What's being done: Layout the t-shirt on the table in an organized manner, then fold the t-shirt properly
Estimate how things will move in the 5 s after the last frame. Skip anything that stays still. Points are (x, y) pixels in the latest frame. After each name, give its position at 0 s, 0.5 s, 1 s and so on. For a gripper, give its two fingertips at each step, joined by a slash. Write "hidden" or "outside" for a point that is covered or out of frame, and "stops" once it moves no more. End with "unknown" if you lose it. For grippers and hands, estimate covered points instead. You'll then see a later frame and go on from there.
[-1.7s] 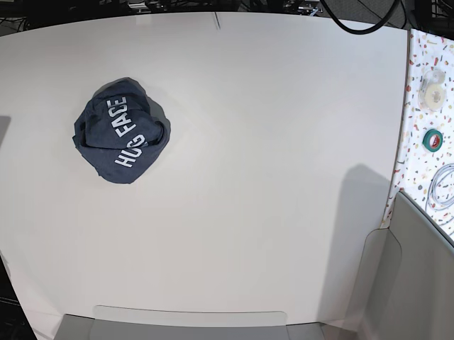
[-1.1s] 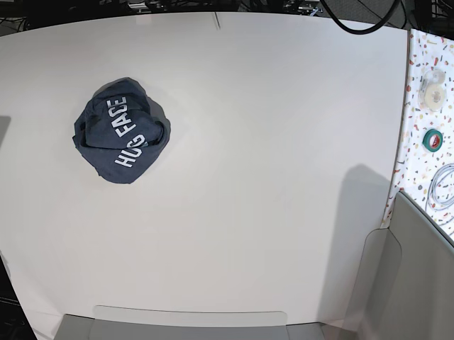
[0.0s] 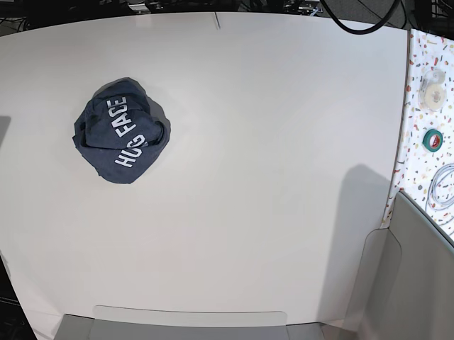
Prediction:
robot's left gripper: (282, 15)/(282, 15) (303, 8)/(302, 8) outside outside outside (328, 15)/(328, 15) (329, 59)/(329, 59) (327, 103)/(324, 102) (289, 119)/(274, 111) (285, 121)/(270, 113) (285, 120)/(270, 112)
robot's right gripper: (162, 21)/(162, 21) (156, 1)/(156, 1) outside outside outside (115, 12)/(115, 12) (113, 59)/(113, 59) (111, 102)/(109, 101) (47, 116)/(38, 112) (56, 146)/(39, 136) (81, 138)/(64, 127)

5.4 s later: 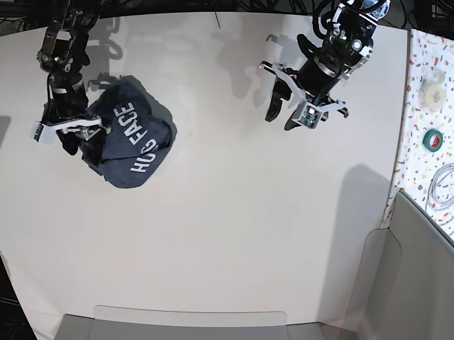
navy blue t-shirt: (128, 137) (162, 159) (206, 151) (206, 151) (206, 151) (206, 151) (206, 150) (206, 147) (206, 135) (207, 121) (207, 108)
robot's left gripper: (285, 119)/(270, 111) (291, 121)/(276, 113) (354, 144)/(338, 141) (366, 153)/(350, 150) (340, 162)/(325, 156) (282, 133)/(269, 121) (246, 140)/(234, 125) (234, 125)/(234, 124) (219, 57)/(218, 57) (237, 56)/(234, 44) (238, 112)/(228, 101)
robot's right gripper: (102, 158)/(84, 149) (181, 186)/(180, 186) (232, 129)/(230, 131) (246, 129)/(230, 142) (164, 166)/(148, 165) (151, 138)/(136, 136) (159, 160)/(145, 158) (185, 140)/(184, 140) (161, 91)/(161, 92) (101, 91)/(92, 92) (149, 138)/(140, 140)

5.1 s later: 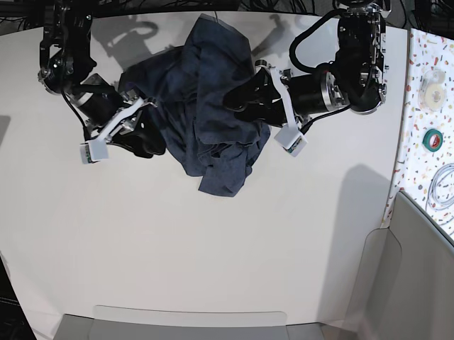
navy blue t-shirt: (207, 105) (207, 105) (207, 105) (207, 105) (207, 105) (207, 105) (208, 106) (225, 110) (255, 112) (263, 111) (263, 111)
robot's left gripper: (235, 109)/(225, 98) (229, 111)/(214, 96) (201, 97)/(181, 82) (235, 128)/(235, 128) (299, 126)/(298, 126) (255, 135)/(231, 129) (219, 123)/(214, 120) (304, 158)/(303, 158) (356, 127)/(350, 129) (347, 122)/(332, 126) (345, 119)/(330, 123)
robot's right gripper: (167, 143)/(157, 146) (186, 133)/(176, 137) (183, 124)/(173, 128) (182, 121)/(171, 124) (177, 123)/(166, 126) (181, 118)/(170, 121) (182, 119)/(171, 122) (181, 116)/(170, 119) (168, 125)/(157, 127) (226, 149)/(214, 154) (274, 117)/(252, 134)

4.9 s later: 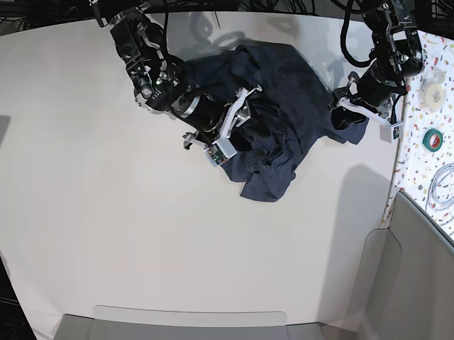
navy blue t-shirt: (263, 111) (263, 112) (264, 115) (261, 123) (251, 135) (235, 144) (220, 141) stops
robot's left gripper: (345, 121)/(331, 125) (345, 118)/(330, 122) (315, 119)/(308, 118) (274, 99)/(270, 97) (285, 87)/(281, 86) (273, 72)/(269, 70) (275, 70)/(270, 67) (297, 96)/(284, 91) (329, 122)/(317, 121) (328, 120)/(316, 119) (327, 115)/(316, 114)
robot's right gripper: (264, 129)/(249, 139) (262, 119)/(250, 128) (252, 144)/(250, 145) (246, 152)/(244, 153) (197, 200)/(194, 200) (168, 233)/(166, 234) (136, 268)/(116, 268) (149, 239)/(114, 241) (162, 155)/(134, 153) (186, 134)/(161, 131) (203, 139)/(202, 139)

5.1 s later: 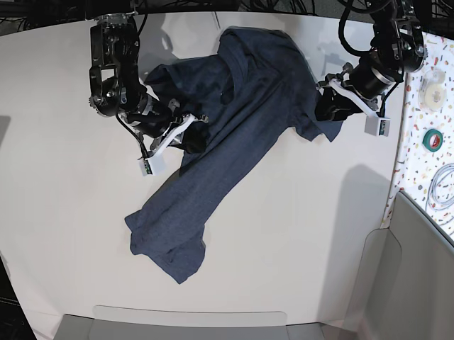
navy blue t-shirt: (221, 137) (221, 137) (221, 137) (221, 137) (221, 137) (221, 137) (221, 137) (221, 137) (221, 137) (216, 141) (177, 143)
robot's left gripper: (327, 115)/(316, 114) (327, 110)/(316, 109) (326, 111)/(315, 110) (324, 109)/(312, 108) (310, 106)/(299, 104) stops
robot's right gripper: (204, 142)/(204, 142) (175, 177)/(175, 177) (115, 172)/(115, 172) (55, 171)/(55, 171) (163, 141)/(152, 140) (191, 122)/(178, 122) (186, 123)/(174, 123) (180, 124)/(169, 122) (181, 123)/(179, 123) (167, 168)/(166, 168) (71, 170)/(71, 170)

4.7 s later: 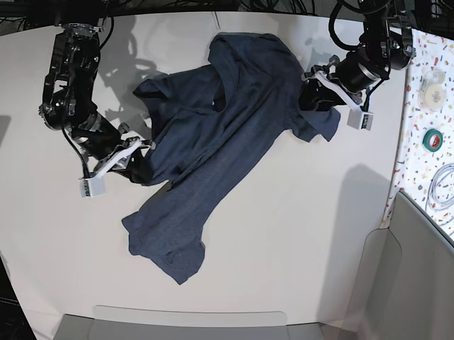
navy blue t-shirt: (214, 143) (153, 143) stops
robot's left gripper: (311, 105)/(299, 104) (311, 105)/(299, 103) (313, 105)/(302, 103) (314, 104)/(302, 103) (316, 104)/(304, 102) (316, 104)/(304, 103) (316, 104)/(304, 103) (318, 119)/(306, 117) (317, 116)/(305, 114) (318, 111)/(306, 110) (318, 109)/(307, 108)
robot's right gripper: (153, 173)/(151, 173) (54, 167)/(53, 166) (71, 176)/(53, 165) (135, 118)/(114, 108) (154, 104)/(129, 94) (145, 104)/(121, 90) (137, 101)/(137, 100) (130, 89)/(130, 88) (137, 101)/(137, 101) stops

